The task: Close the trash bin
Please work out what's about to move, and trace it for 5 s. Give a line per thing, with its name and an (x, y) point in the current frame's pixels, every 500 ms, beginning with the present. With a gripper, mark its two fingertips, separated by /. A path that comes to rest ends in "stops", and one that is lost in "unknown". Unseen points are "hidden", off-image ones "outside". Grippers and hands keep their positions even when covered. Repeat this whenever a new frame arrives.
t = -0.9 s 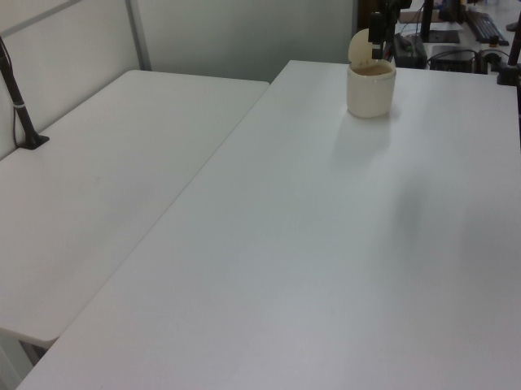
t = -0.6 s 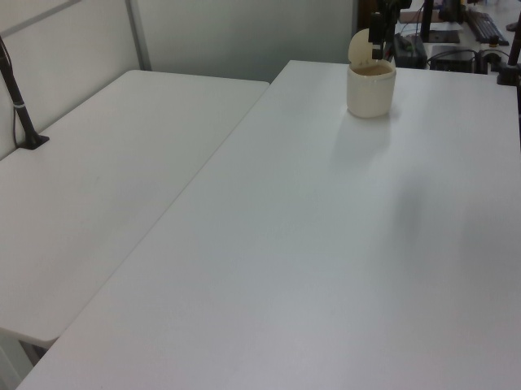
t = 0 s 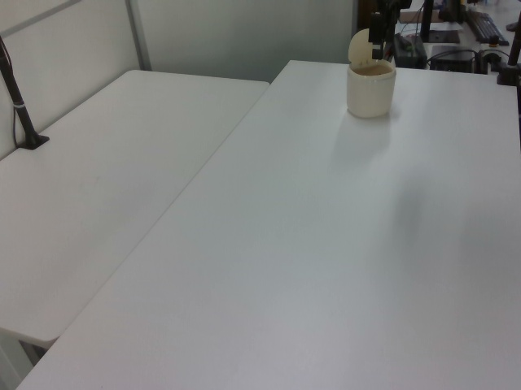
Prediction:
cream trash bin lid: (367, 46) (367, 46) (367, 46) (367, 46) (367, 46) (367, 46) (367, 46) (368, 47) (372, 58) (371, 66) (371, 67)
gripper: (389, 42)/(378, 59) (386, 50)/(380, 60) (383, 58)/(383, 58) (378, 45)/(378, 46) (377, 18)/(377, 18) (373, 12)/(373, 12) (370, 23)/(370, 23) (369, 36)/(369, 36) (374, 52)/(374, 52) (373, 68)/(373, 68) (373, 70)/(372, 70)

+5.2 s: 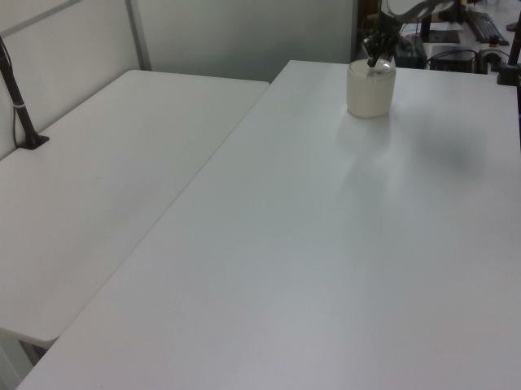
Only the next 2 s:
gripper: (371, 67)/(371, 67) (358, 49)/(358, 49) (360, 58)/(360, 58) (380, 63)/(379, 66) (384, 53)/(378, 67)

